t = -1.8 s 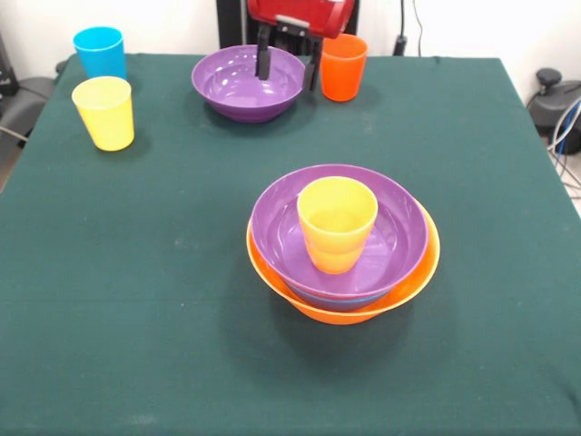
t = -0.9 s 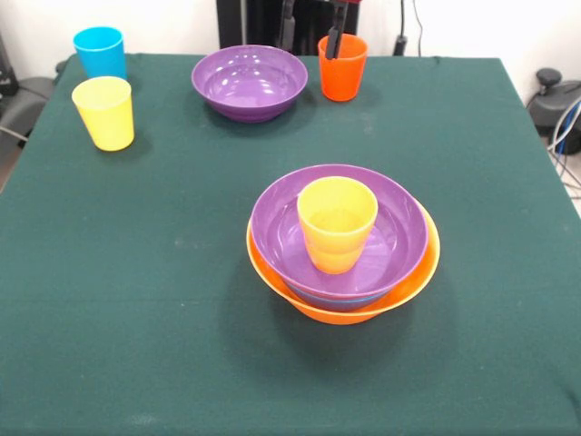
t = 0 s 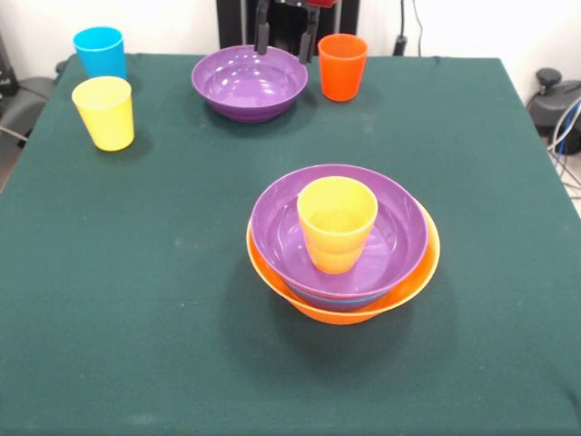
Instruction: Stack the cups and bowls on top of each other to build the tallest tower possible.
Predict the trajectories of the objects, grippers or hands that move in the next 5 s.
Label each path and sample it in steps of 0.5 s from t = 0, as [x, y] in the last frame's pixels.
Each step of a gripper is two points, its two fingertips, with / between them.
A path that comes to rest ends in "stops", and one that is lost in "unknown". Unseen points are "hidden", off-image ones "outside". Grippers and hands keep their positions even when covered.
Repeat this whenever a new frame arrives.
gripper: [302, 61]/[270, 54] [308, 64]/[275, 57] [317, 76]/[285, 69] [313, 89]/[282, 82] [308, 100]/[277, 94] [308, 106]/[279, 100] [309, 113]/[281, 107] [310, 119]/[281, 114] [298, 117]/[270, 111] [295, 108]/[266, 102] [298, 101]/[269, 95]

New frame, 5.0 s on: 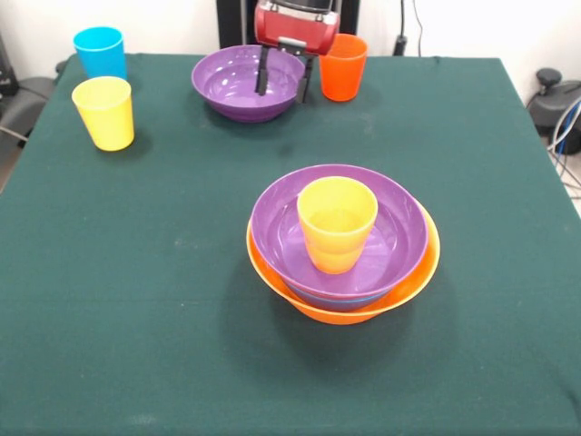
gripper: [299, 101]/[270, 95] [301, 91]/[272, 86] [304, 75]/[276, 70] [308, 74]/[280, 70] [311, 75]/[284, 71] [312, 76]/[286, 72] [309, 83]/[282, 79] [311, 95]/[284, 91] [316, 102]/[289, 98] [311, 105]/[284, 102] [298, 108]/[272, 104]

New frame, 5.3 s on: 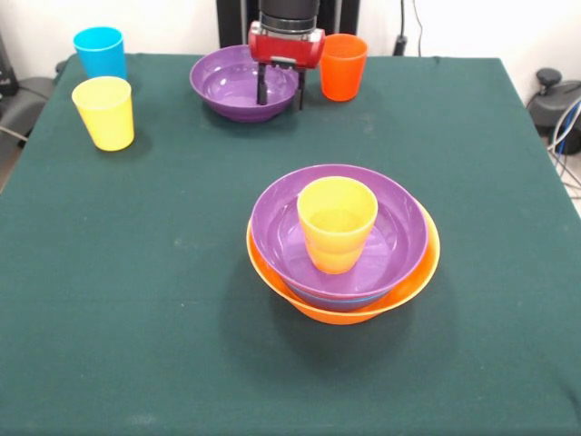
purple bowl: [248, 83] [245, 83] [235, 86] [234, 87] [238, 87] [245, 91] [248, 96] [245, 105] [262, 111] [293, 110] [301, 111]
gripper: [295, 109]/[269, 106] [296, 110]/[272, 107] [287, 108]/[282, 107] [287, 108]/[282, 107] [292, 100]/[289, 99] [305, 90]/[305, 90] [304, 95]/[304, 95] [303, 105]/[303, 105] [327, 112]/[327, 112] [363, 106]/[363, 106] [371, 106]/[371, 106]

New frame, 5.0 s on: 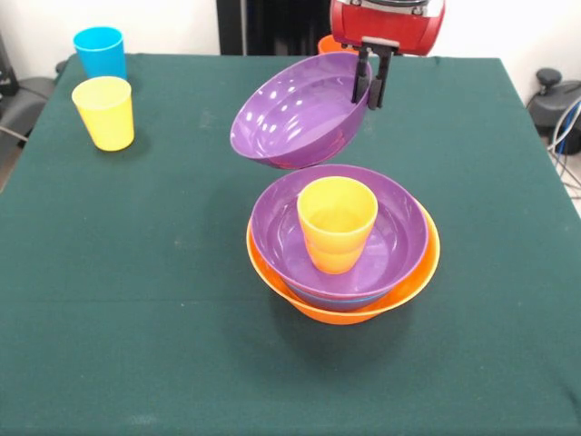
purple bowl: [301, 111] [301, 110] [301, 92] [301, 85] [303, 84] [308, 82] [311, 85] [315, 111] [319, 139] [321, 157] [331, 144]
gripper: [371, 106]/[371, 106] [370, 106]/[370, 106] [371, 91]/[371, 91] [374, 80]/[374, 80] [380, 78]/[380, 78] [388, 74]/[388, 74] [395, 76]/[395, 76] [402, 104]/[402, 104] [410, 142]/[410, 142] [411, 155]/[411, 155] [421, 134]/[421, 134]

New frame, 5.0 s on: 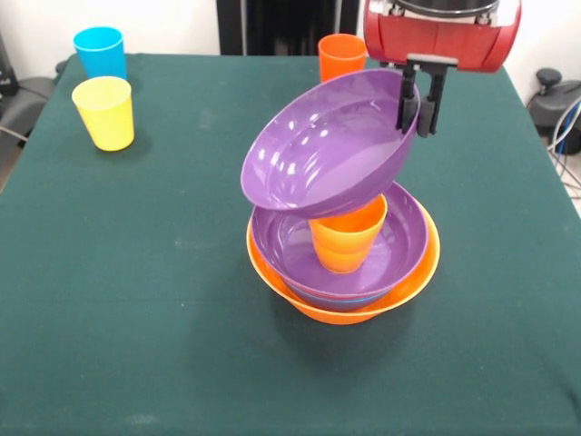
purple bowl: [331, 144] [334, 133] [335, 131] [335, 132] [331, 135] [306, 150] [279, 163] [285, 169] [301, 170] [311, 172] [318, 173]
gripper: [421, 134]/[421, 134] [424, 118]/[424, 118] [425, 119]/[425, 119] [425, 119]/[425, 119] [423, 122]/[423, 122] [397, 140]/[397, 140] [356, 157]/[356, 157] [371, 164]/[371, 164] [392, 165]/[392, 165] [399, 167]/[399, 167] [413, 167]/[413, 167]

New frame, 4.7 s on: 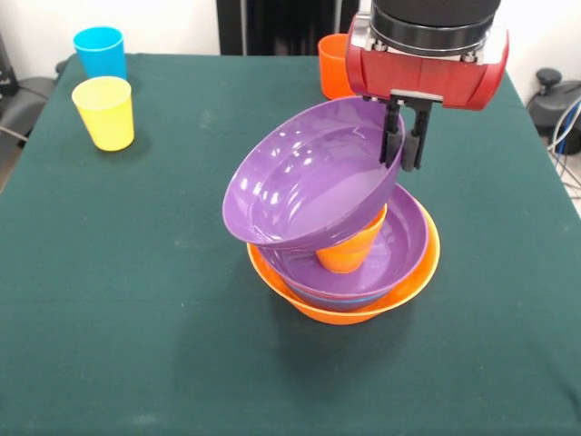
purple bowl: [314, 173] [321, 173] [324, 173] [321, 173] [318, 167] [325, 166] [328, 168] [326, 170] [325, 172] [330, 176] [341, 181]
gripper: [402, 167]/[402, 167] [414, 167]/[414, 167] [417, 166]/[417, 166] [416, 166]/[416, 166] [410, 164]/[410, 164] [417, 161]/[417, 161] [425, 169]/[425, 169] [418, 169]/[418, 169] [421, 172]/[421, 172] [421, 177]/[421, 177] [439, 186]/[439, 186]

